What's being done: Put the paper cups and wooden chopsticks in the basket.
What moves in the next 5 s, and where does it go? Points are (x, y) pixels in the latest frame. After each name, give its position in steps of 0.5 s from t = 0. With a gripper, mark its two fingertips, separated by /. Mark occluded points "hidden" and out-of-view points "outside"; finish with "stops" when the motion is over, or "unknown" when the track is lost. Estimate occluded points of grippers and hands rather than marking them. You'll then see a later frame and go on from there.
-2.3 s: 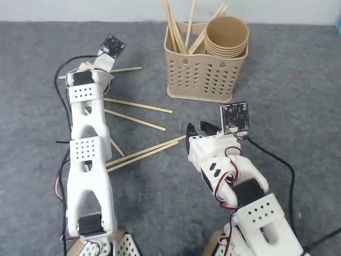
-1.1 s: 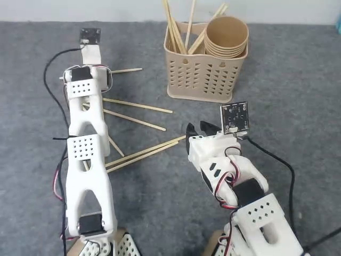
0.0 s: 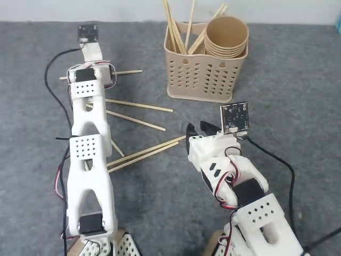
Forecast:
wooden chopstick: (101, 75) (101, 81) (101, 83) (101, 83) (103, 97) (105, 97) (107, 97) (108, 97) (108, 97) (109, 97) (112, 89)
wooden chopstick: (131, 104) (131, 104) (131, 104) (131, 104) (131, 105) (129, 108) (128, 111) (127, 113) (127, 113) (127, 114) (125, 116)
wooden chopstick: hidden hidden (102, 143) (102, 143) (102, 143) (101, 146) (101, 149) stops
left gripper: (88, 81)/(102, 80) (88, 84)/(101, 84) (79, 78)/(93, 78) (83, 85)/(97, 83) (86, 96)/(98, 98) (65, 107)/(76, 108) (43, 118)/(54, 119) (26, 127)/(36, 127) outside outside outside
right gripper: (190, 123)/(201, 122) (188, 126)/(200, 125) (188, 127)/(199, 125) (188, 127)/(199, 125) (188, 127)/(199, 125) (180, 132)/(191, 129) (172, 138)/(182, 133) (160, 137)/(169, 130) (133, 114)/(142, 107) (126, 109)/(134, 102) (125, 102)/(129, 100)

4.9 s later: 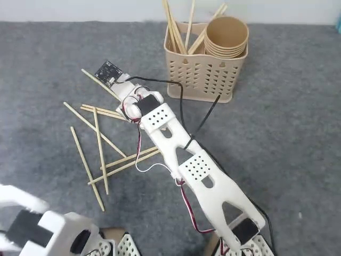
wooden chopstick: (115, 95) (104, 62) (137, 35) (154, 31) (171, 26) (188, 21) (188, 29) (180, 40) (178, 43) stops
left gripper: outside outside outside outside outside outside (26, 155)/(38, 144) (44, 147)/(59, 135) (66, 148)/(82, 136) (72, 151)/(86, 141) (72, 144)/(79, 139)
right gripper: (128, 108)/(131, 106) (115, 79)/(119, 76) (136, 41)/(142, 38) (152, 32)/(158, 30) (168, 24)/(174, 22) (184, 15)/(190, 14) (185, 21)/(190, 20) (186, 28)/(198, 23) (188, 35)/(200, 31) (196, 52)/(207, 49) (194, 66)/(205, 64)

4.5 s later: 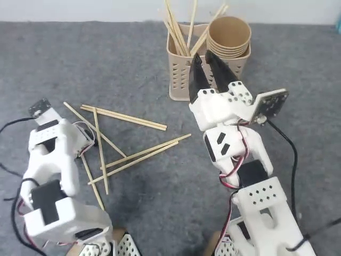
wooden chopstick: (101, 151) (100, 150) (108, 143) (125, 131) (142, 119) (151, 112) stops
wooden chopstick: (87, 169) (87, 163) (100, 139) (127, 94) (155, 48) (173, 30) (182, 43) (191, 56) stops
wooden chopstick: (133, 163) (132, 160) (134, 162) (138, 170) (142, 178) (144, 182) (144, 182) (144, 182) (144, 182) (144, 181) (131, 170)
left gripper: (72, 151)/(86, 141) (72, 144)/(79, 138) (84, 118)/(88, 116) (113, 72)/(117, 71) (141, 27)/(146, 26) (152, 2)/(160, 2) (143, 1)/(158, 1) (134, 0)/(156, 0) outside outside outside
right gripper: (197, 53)/(208, 50) (193, 67)/(204, 65) (188, 85)/(198, 82) (179, 107)/(189, 103) (170, 129)/(180, 124) (165, 141)/(175, 136) (165, 141)/(175, 136) (165, 142)/(175, 136) (157, 157)/(164, 150) (147, 174)/(152, 164) (142, 170)/(144, 165)

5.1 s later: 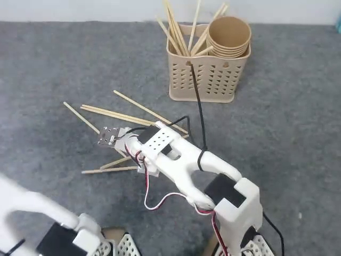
wooden chopstick: (145, 151) (142, 147) (144, 145) (144, 145) (144, 145) (144, 145) (144, 145) (144, 145) (148, 144) (146, 129) (133, 76)
wooden chopstick: (129, 169) (139, 164) (147, 88) (161, 68) (175, 48) (186, 33) (184, 35) (182, 38) stops
left gripper: outside outside (51, 125)/(72, 118) (74, 124)/(96, 119) (97, 123)/(119, 120) (118, 124)/(139, 123) (125, 131)/(146, 136) (133, 139)/(152, 149) (143, 143)/(150, 148) (141, 130)/(145, 133) (130, 70)/(135, 69)
right gripper: (142, 170)/(143, 165) (145, 167)/(147, 164) (167, 121)/(173, 117) (176, 78)/(187, 75) (185, 35)/(200, 34) (194, 8)/(212, 8) (205, 47)/(215, 46) (215, 86)/(218, 85) (217, 90)/(220, 90) (217, 93)/(220, 92) (216, 96)/(219, 95)

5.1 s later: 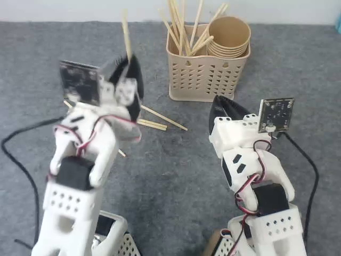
wooden chopstick: (95, 129) (95, 129) (95, 129) (95, 129) (95, 129) (95, 129) (95, 129) (79, 117) (62, 106) (88, 29) (153, 9)
wooden chopstick: (131, 64) (149, 11) (173, 24) (177, 34) stops
left gripper: (127, 56)/(133, 54) (147, 0)/(155, 0) (174, 0)/(193, 1) (148, 13)/(178, 15) (46, 51)/(77, 40) (75, 118)/(90, 106) (78, 122)/(91, 111) (65, 108)/(74, 101) (52, 94)/(56, 92) (100, 16)/(106, 15) (162, 0)/(169, 0)
right gripper: (216, 96)/(219, 95) (215, 97)/(218, 97) (215, 97)/(218, 97) (209, 101)/(213, 101) (183, 117)/(187, 116) (175, 127)/(179, 126) (174, 129)/(178, 127) (172, 131)/(175, 129) (169, 133)/(173, 131) (171, 133)/(174, 131) (208, 105)/(211, 103)

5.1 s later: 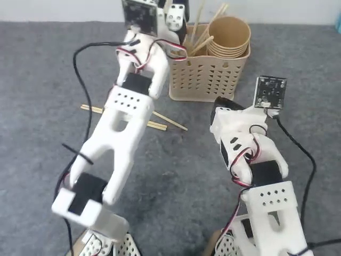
wooden chopstick: (124, 116) (124, 116) (124, 116) (124, 116) (124, 116) (120, 123) (113, 110) (124, 51) (143, 48) (158, 157) (158, 157)
wooden chopstick: (123, 118) (123, 118) (123, 118) (123, 118) (123, 118) (120, 128) (110, 113) (120, 52) (146, 8) (176, 19) (180, 37)
wooden chopstick: (168, 8) (178, 33) (180, 36) stops
left gripper: (175, 0)/(182, 0) (173, 0)/(208, 3) (90, 28)/(123, 25) (88, 96)/(109, 84) (97, 114)/(115, 101) (102, 114)/(110, 108) (98, 95)/(103, 93) (108, 42)/(113, 40) (136, 0)/(141, 0) (172, 0)/(178, 0) (178, 0)/(207, 0)
right gripper: (217, 98)/(220, 97) (217, 98)/(220, 97) (206, 102)/(209, 100) (194, 109)/(197, 107) stops

